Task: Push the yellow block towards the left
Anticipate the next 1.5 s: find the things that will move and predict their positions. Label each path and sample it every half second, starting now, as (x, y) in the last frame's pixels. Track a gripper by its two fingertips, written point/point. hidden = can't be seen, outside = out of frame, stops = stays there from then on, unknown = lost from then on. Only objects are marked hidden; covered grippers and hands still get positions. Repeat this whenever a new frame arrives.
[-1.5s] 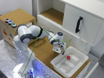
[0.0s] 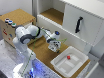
gripper: (53, 47)/(53, 47) (51, 45)/(51, 45) (51, 42)/(50, 42) (52, 42)/(47, 39)

